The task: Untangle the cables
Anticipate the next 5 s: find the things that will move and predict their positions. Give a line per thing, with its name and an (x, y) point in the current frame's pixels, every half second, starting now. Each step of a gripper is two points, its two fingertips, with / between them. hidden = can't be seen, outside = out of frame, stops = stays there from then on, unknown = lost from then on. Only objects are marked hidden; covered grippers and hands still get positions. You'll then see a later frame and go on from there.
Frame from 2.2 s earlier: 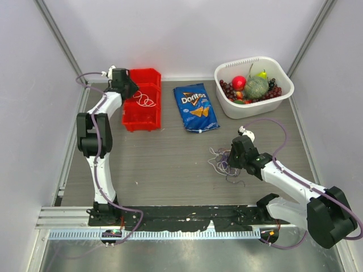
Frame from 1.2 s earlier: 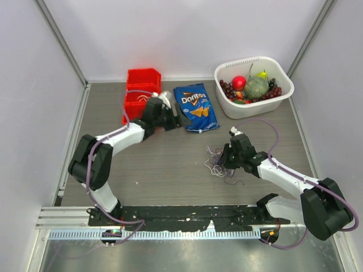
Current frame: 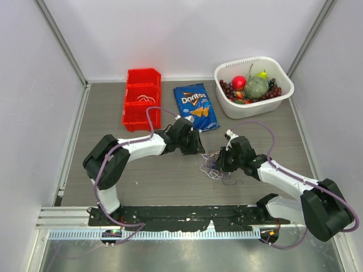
white cable: (211, 159) (208, 138) (196, 119) (178, 119) (168, 130) (158, 116) (150, 98) (144, 85) (143, 94) stops
white cable: (213, 172) (215, 171) (218, 170) stops
red cable: (218, 158) (221, 158) (225, 157) (228, 157) (228, 157) (228, 157) (228, 157) (228, 157) (228, 157) (228, 157) (226, 160)
robot's left gripper: (197, 153)/(204, 152) (200, 144)/(200, 144) (184, 109)/(184, 109) (159, 99)/(160, 99) (162, 126)/(163, 126) (147, 104)/(148, 104) (135, 66)/(135, 66) (130, 76)/(130, 76) (127, 88)/(130, 85) (137, 98)/(148, 89) (178, 154)/(191, 155)
robot's right gripper: (213, 167)/(215, 168) (215, 167)/(217, 167) (224, 164)/(225, 164) (229, 164)/(231, 164) (228, 164)/(230, 164) (227, 164)/(229, 164) (227, 164)/(229, 165) (226, 162)/(227, 162) (225, 162)/(227, 162) (223, 158)/(228, 158) (217, 164)/(225, 165)

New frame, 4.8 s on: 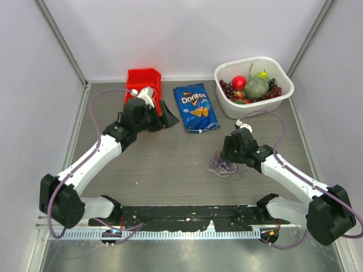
white cable: (221, 170) (213, 171) (192, 164) (192, 164) (192, 164) (194, 162) (207, 150) (218, 142) (215, 146) (219, 147) (218, 146)
purple cable: (221, 160) (212, 163) (192, 157) (192, 157) (192, 157) (192, 153) (189, 124) (162, 65) (146, 48) (112, 20) (144, 32)
purple cable: (231, 171) (225, 171) (202, 167) (202, 167) (203, 167) (204, 166) (211, 158) (212, 143) (204, 142) (209, 142) (208, 142)
purple cable: (220, 163) (214, 165) (195, 159) (195, 159) (195, 158) (197, 156) (211, 150) (219, 143) stops
red cable: (228, 157) (220, 160) (200, 155) (200, 155) (200, 155) (202, 153) (217, 150) (228, 150) (230, 147) stops
robot's left gripper: (164, 123)/(177, 120) (180, 160)/(194, 161) (159, 125)/(174, 122) (170, 142)/(184, 142) (177, 154)/(187, 157) (180, 149)/(180, 149) (166, 106)/(166, 106) (141, 51)/(141, 51) (120, 23)/(120, 23) outside (117, 18)/(117, 17)
robot's right gripper: (221, 156)/(232, 158) (205, 168)/(211, 168) (182, 146)/(191, 145) (198, 152)/(206, 149) (199, 157)/(205, 155) (205, 155)/(206, 155) (224, 151)/(224, 151) (231, 153)/(231, 153) (238, 151)/(238, 151) (238, 150)/(238, 150) (236, 147)/(236, 147)

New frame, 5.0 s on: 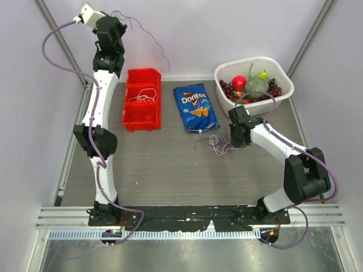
white cable: (218, 146) (218, 146) (218, 146) (218, 146) (218, 146) (218, 146) (218, 146) (218, 146) (217, 146) (214, 145) (192, 154)
purple cable: (144, 32) (125, 29) (121, 31) (122, 27) (126, 33) (132, 46) (138, 66) (141, 72) (142, 75) (143, 79) (143, 79)
purple cable: (208, 142) (208, 142) (208, 142) (208, 142) (208, 142) (208, 142) (208, 142) (208, 142) (207, 141) (205, 141) (191, 143)
purple cable: (221, 143) (221, 143) (221, 143) (221, 143) (221, 143) (221, 143) (221, 143) (221, 143) (220, 143) (218, 143) (195, 151)
red cable: (230, 146) (230, 146) (230, 146) (230, 146) (230, 146) (230, 146) (230, 146) (230, 146) (229, 146) (227, 147) (203, 157)
robot's left gripper: (117, 18)/(117, 18) (113, 22)/(113, 22) (105, 14)/(105, 14) (105, 8)/(105, 8) (113, 25)/(113, 24) (120, 42)/(120, 42) (124, 68)/(124, 68) (131, 74)/(131, 74) (129, 78)/(131, 74) (128, 88)/(135, 78) (164, 135)/(176, 133)
robot's right gripper: (236, 147)/(236, 147) (236, 147)/(237, 147) (236, 147)/(236, 147) (236, 147)/(236, 147) (236, 147)/(236, 147) (236, 147)/(236, 147) (236, 147)/(236, 147) (235, 147)/(235, 147) (235, 147)/(235, 147) (229, 151)/(229, 151) (202, 160)/(202, 160)

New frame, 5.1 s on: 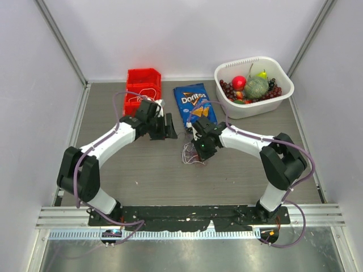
white cable: (190, 155) (191, 155) (192, 155) (191, 149) (195, 141) (203, 143) (212, 145) (215, 145) stops
purple cable: (189, 143) (188, 146) (187, 146) (184, 135) (174, 112) (157, 93) (139, 73) (142, 73) (144, 69) (143, 75) (143, 78)
purple cable: (193, 152) (193, 153) (192, 153) (192, 150) (195, 146) (202, 147) (209, 147) stops
red cable: (200, 159) (203, 158) (204, 158) (205, 157) (209, 156) (217, 155) (225, 155) stops
robot's left gripper: (165, 138)/(176, 136) (176, 140)/(188, 140) (180, 140)/(182, 140) (183, 126)/(183, 126) (166, 87)/(166, 87) (130, 50)/(131, 50) (124, 49)/(124, 49) (137, 67)/(137, 67) (139, 65)/(139, 65) (136, 70)/(136, 70) (137, 81)/(139, 71)
robot's right gripper: (201, 160)/(202, 160) (208, 157)/(211, 156) (204, 157)/(211, 154) (202, 155)/(205, 154) (214, 152)/(214, 152) (234, 154)/(234, 154) stops

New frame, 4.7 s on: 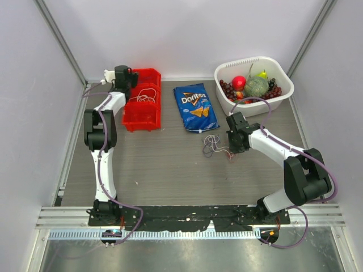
white cable: (216, 145) (215, 146) (200, 149) (197, 151) (199, 149) (202, 146) (203, 145) (201, 144) (202, 143) (202, 143) (197, 128)
purple cable: (210, 147) (210, 147) (195, 146) (191, 146) (194, 146) (199, 147) (199, 147) (196, 144) (197, 142) (197, 145) (194, 147)
red cable: (230, 154) (226, 155) (207, 160) (202, 161) (208, 159) (216, 157) (217, 155) (210, 153) (205, 151) stops
robot's left gripper: (137, 76)/(137, 73) (136, 81)/(139, 69) (171, 119)/(181, 115) (186, 139)/(194, 138) (194, 144)/(196, 144) (191, 142)/(191, 142) (190, 135)/(191, 135) (196, 131)/(196, 131) (196, 130)/(197, 130) (199, 129)/(199, 129) (202, 122)/(202, 122)
robot's right gripper: (234, 152)/(234, 152) (229, 153)/(230, 153) (210, 155)/(210, 155) (204, 157)/(204, 157) (205, 156)/(206, 156) (216, 154)/(217, 154) (216, 149)/(222, 148) (207, 140)/(214, 139) (206, 133)/(215, 133) (200, 132)/(210, 133) (205, 141)/(207, 141)

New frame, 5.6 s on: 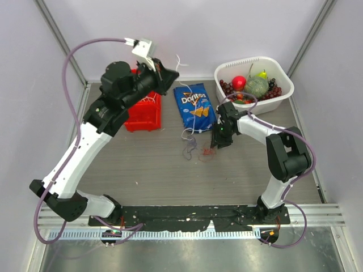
white cable: (188, 102) (175, 77) (177, 75) (186, 75) (189, 75) (190, 74) (174, 67) (156, 60) (138, 55) (142, 62) (144, 52)
purple cable: (190, 148) (175, 137) (178, 137) (178, 136) (181, 140) (184, 138) (195, 139) (207, 140) (219, 141) stops
robot's left gripper: (179, 73)/(179, 73) (165, 34)/(165, 35) (172, 38)/(172, 38) (182, 40)/(182, 41) (185, 40)/(185, 40) (186, 39)/(186, 39) (176, 39)/(176, 39) (148, 36)/(148, 36) (142, 26)/(142, 26) (130, 23)/(130, 23) (118, 32)/(118, 32)
robot's right gripper: (211, 147)/(217, 147) (200, 136)/(208, 137) (182, 140)/(187, 139) (184, 137)/(188, 137) (182, 139)/(189, 138) (183, 137)/(189, 136) (201, 137)/(201, 137) (215, 145)/(219, 145) (222, 147)/(227, 147) stops

